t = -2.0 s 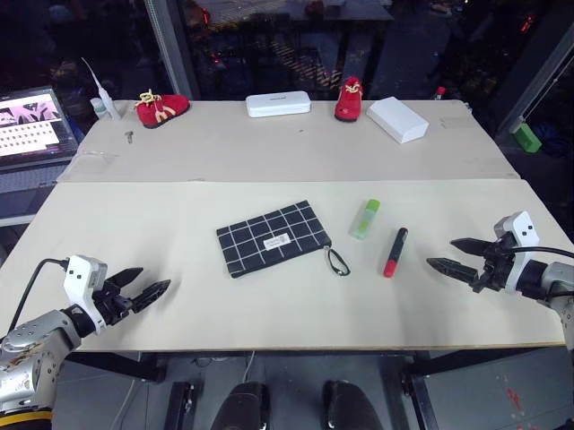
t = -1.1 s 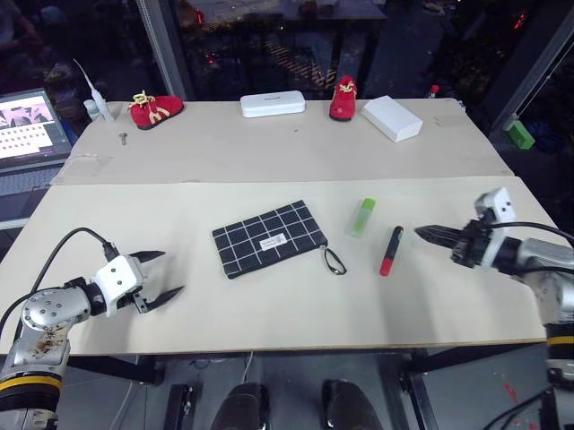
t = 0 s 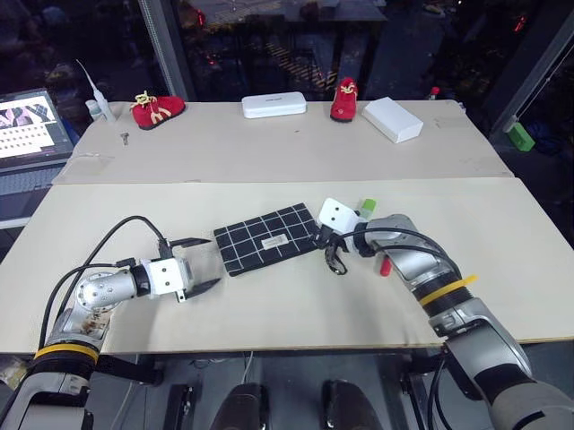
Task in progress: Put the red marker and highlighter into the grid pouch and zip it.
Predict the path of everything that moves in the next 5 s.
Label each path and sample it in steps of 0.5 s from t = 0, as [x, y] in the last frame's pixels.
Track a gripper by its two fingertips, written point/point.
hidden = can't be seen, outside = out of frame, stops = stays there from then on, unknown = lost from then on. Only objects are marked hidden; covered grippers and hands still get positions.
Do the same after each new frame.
black grid pouch: [272, 239] [272, 239] [270, 238] [269, 235] [270, 230] [271, 228] [272, 226] [270, 218] [269, 216] stops
left gripper: [212, 241]/[222, 279] [235, 229]/[243, 268] [245, 228]/[252, 264] [256, 235]/[260, 257] [262, 244]/[264, 248] [263, 244]/[265, 249] [264, 244]/[267, 250] [258, 232]/[262, 237] [256, 230]/[260, 234] [259, 228]/[263, 232] [260, 227]/[264, 231]
right gripper: [315, 236]/[312, 239] [315, 236]/[312, 240] [313, 236]/[310, 240] [314, 234]/[311, 239] [317, 228]/[313, 234] [324, 218]/[314, 228] [330, 208]/[315, 223] [337, 202]/[321, 216] [332, 202]/[317, 217] [322, 203]/[308, 215] [313, 209]/[309, 212]

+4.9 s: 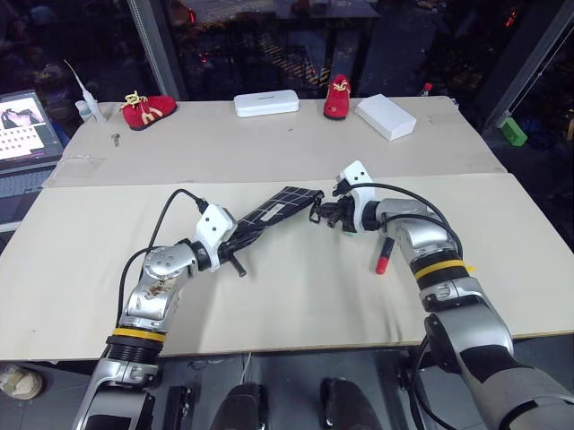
black grid pouch: [271, 213] [274, 210] [287, 214] [287, 214] [286, 213] [284, 213] [283, 212] [285, 213] [286, 215] stops
red and black marker: [392, 251] [392, 251] hidden [392, 251] [392, 251] [392, 251] [392, 251] [380, 239] [361, 223] [342, 207] [327, 213]
left gripper: [259, 228]/[263, 232] [265, 225]/[268, 229] [273, 225]/[276, 229] [271, 225]/[275, 230] stops
right gripper: [319, 207]/[315, 211] [288, 217]/[284, 220] [260, 244]/[257, 248] [322, 242]/[315, 260] [370, 229]/[355, 246] [379, 238]/[365, 249] [388, 248]/[375, 252] [381, 237]/[372, 237] [367, 224]/[364, 219] [354, 211]/[355, 202] [332, 218]/[333, 205]

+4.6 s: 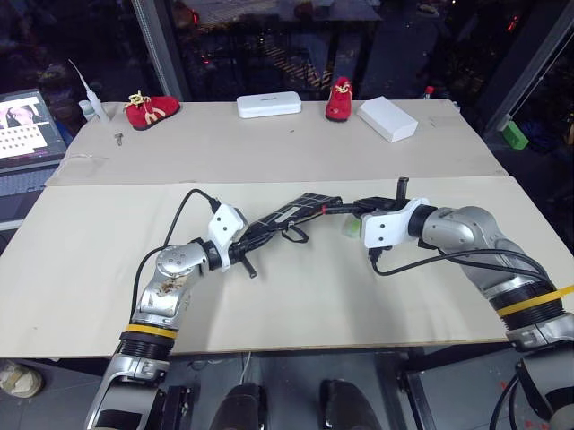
red and black marker: [341, 209] [324, 215] [307, 220] [297, 214] hidden hidden hidden [297, 215] [297, 216] [296, 214] hidden
green highlighter: [362, 219] [362, 219] [362, 219] hidden [362, 219] [362, 219] [362, 219] [362, 219] [357, 215] [364, 200] [351, 207]
right gripper: [352, 212]/[353, 202] [327, 220]/[328, 206] [301, 227]/[302, 209] [323, 218]/[320, 191] [378, 176]/[358, 190] [361, 211]/[343, 220] [364, 212]/[346, 219] [365, 213]/[349, 218] [363, 219]/[349, 224] [374, 212]/[364, 214] [363, 215]/[363, 202]

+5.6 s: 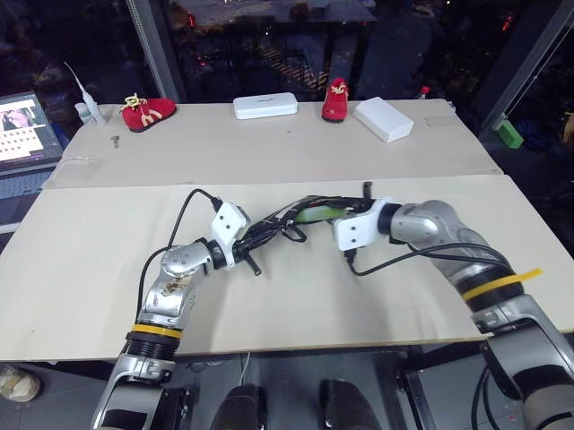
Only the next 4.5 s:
black grid pouch: [291, 217] [291, 219] [292, 216] [294, 217] [295, 216] [297, 217] [305, 220] [306, 221] [312, 230] [323, 246]
green highlighter: [320, 214] [300, 223] hidden hidden hidden hidden hidden hidden hidden hidden
left gripper: [274, 227]/[278, 231] [274, 228]/[278, 233] [274, 228]/[278, 232] [277, 227]/[280, 232] [279, 227]/[283, 231] [281, 227]/[284, 232] [284, 229]/[288, 234] [285, 229]/[288, 233] [291, 238]/[294, 243] [301, 253]/[303, 258]
right gripper: [327, 219]/[325, 202] [294, 230]/[295, 205] [370, 181]/[356, 212] [314, 241]/[302, 262] [290, 224]/[283, 237] [308, 228]/[305, 233] [380, 209]/[378, 212] [384, 216]/[379, 222] [399, 234]/[390, 245] [416, 246]/[407, 259]

